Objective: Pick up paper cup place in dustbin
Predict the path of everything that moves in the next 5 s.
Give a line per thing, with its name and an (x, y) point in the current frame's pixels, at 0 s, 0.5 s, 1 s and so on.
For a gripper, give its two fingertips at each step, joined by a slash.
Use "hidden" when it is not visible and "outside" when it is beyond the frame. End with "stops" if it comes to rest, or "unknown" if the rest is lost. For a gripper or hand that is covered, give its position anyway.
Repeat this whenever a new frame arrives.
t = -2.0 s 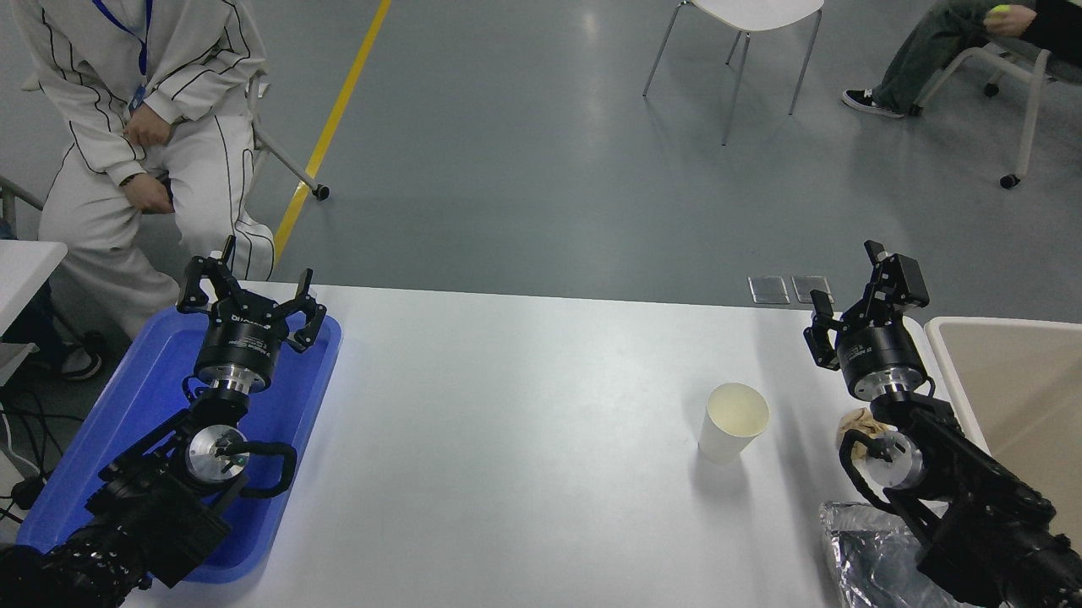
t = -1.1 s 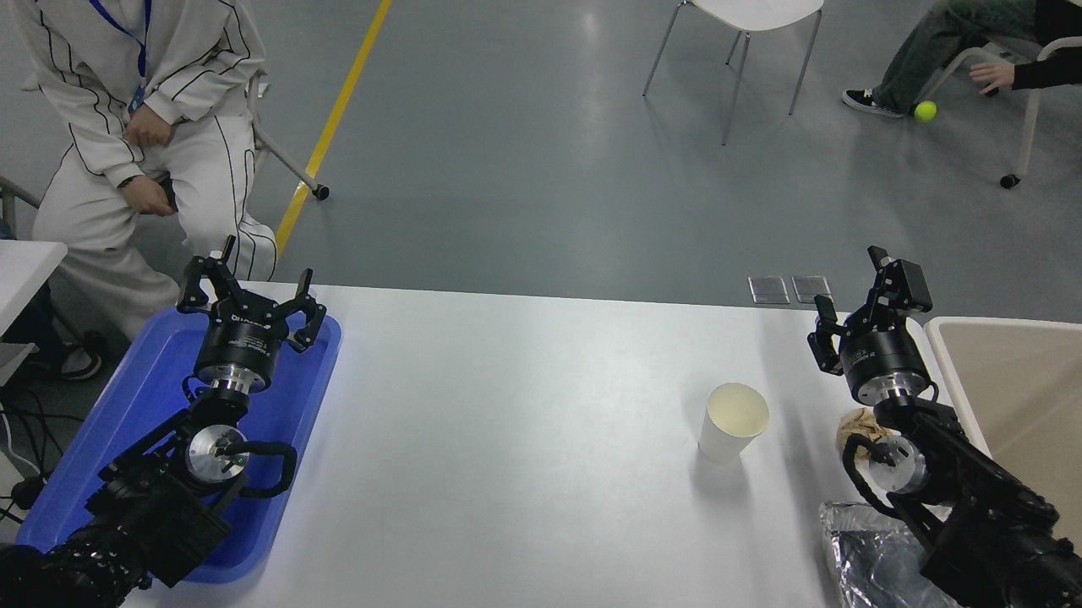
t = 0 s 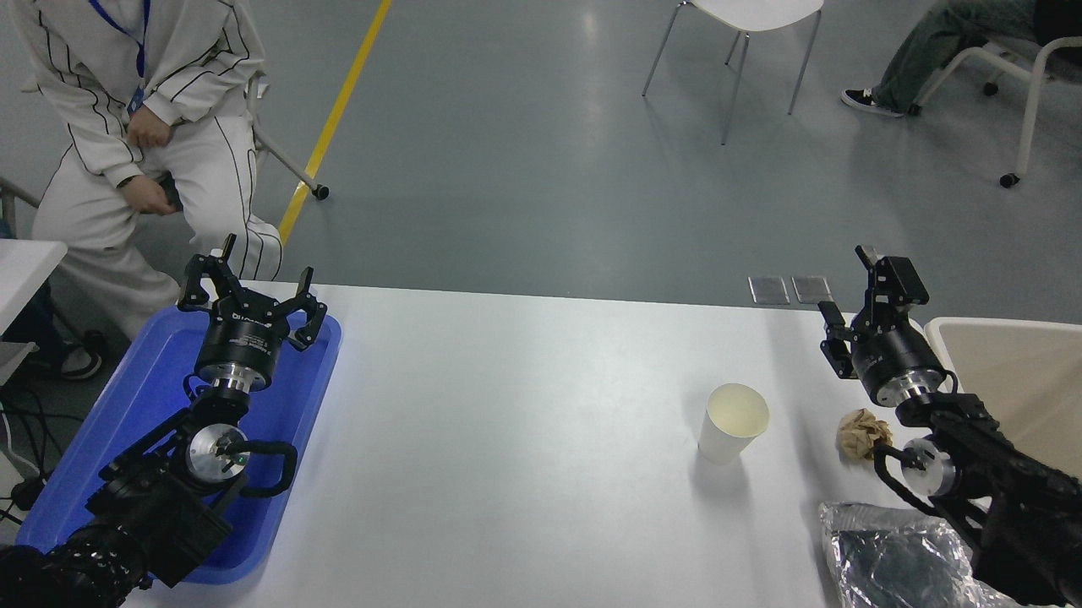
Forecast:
robot's right gripper: (857, 251)/(823, 302) (835, 263)/(840, 314) (823, 303)/(867, 333) (809, 322)/(874, 341) (795, 272)/(880, 267) (744, 296)/(818, 284) (778, 248)/(861, 242) (782, 294)/(863, 293) (750, 341)/(823, 341) (721, 385)/(788, 385) (727, 402)/(784, 402)

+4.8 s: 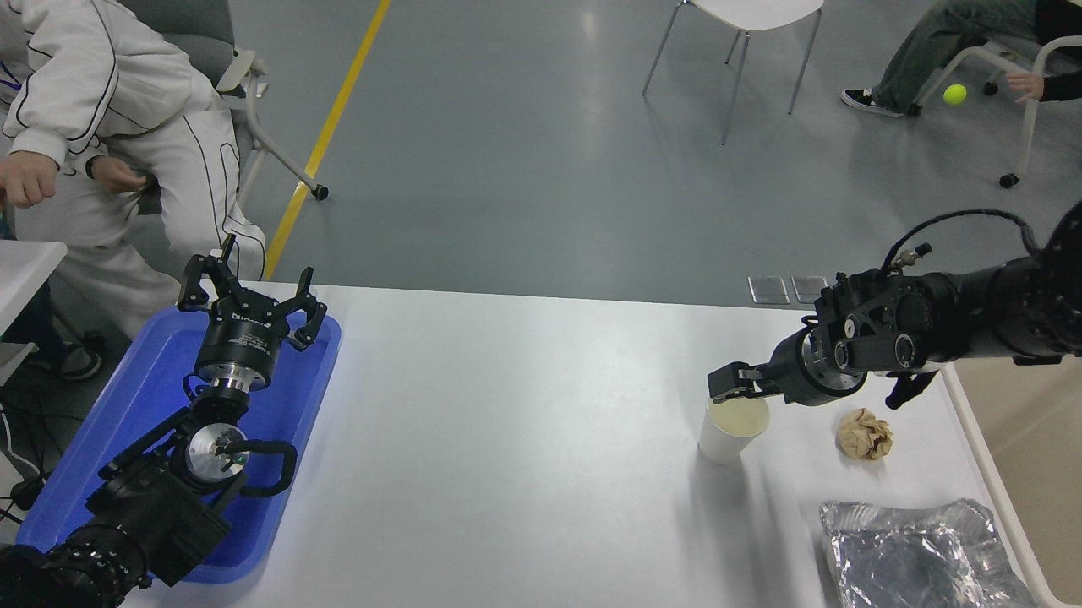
white paper cup: (732, 422) (732, 422) (740, 424) (753, 419) (783, 382) (832, 286) (875, 209) (943, 226) (1066, 293) hidden hidden
robot's right gripper: (722, 397)/(784, 397) (743, 407)/(780, 407) (765, 420)/(765, 420) (780, 423)/(780, 423) (808, 397)/(808, 397) (877, 275)/(877, 275) (924, 206)/(924, 206) (983, 224)/(983, 224) outside outside outside

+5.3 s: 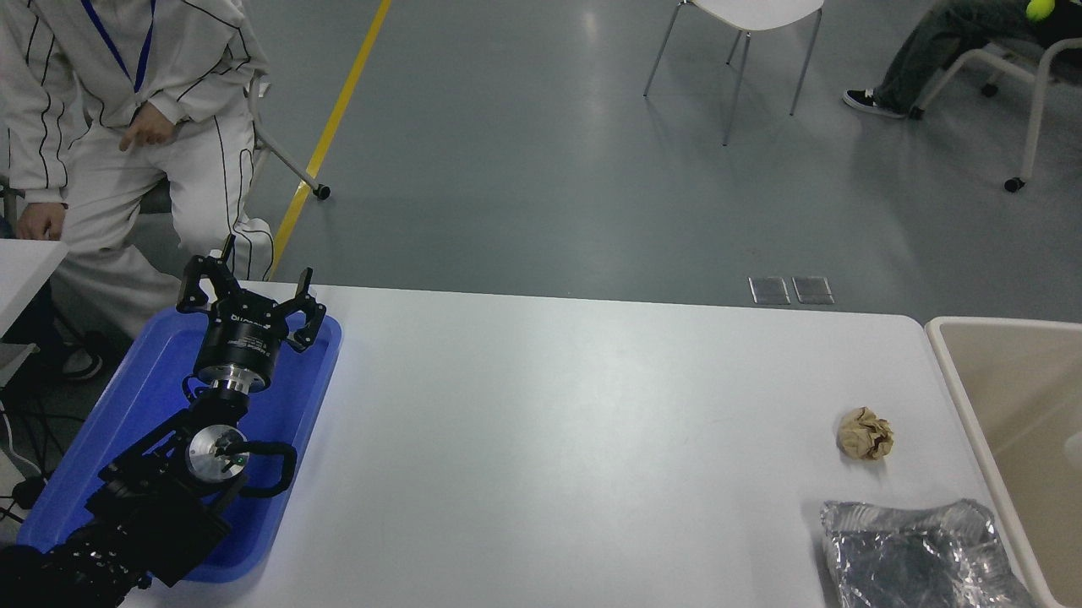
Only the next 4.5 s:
robot's right gripper: outside outside outside outside outside (1017, 403)/outside (972, 362)/(1066, 386) (889, 267)/(987, 264) (821, 252)/(914, 240) unknown

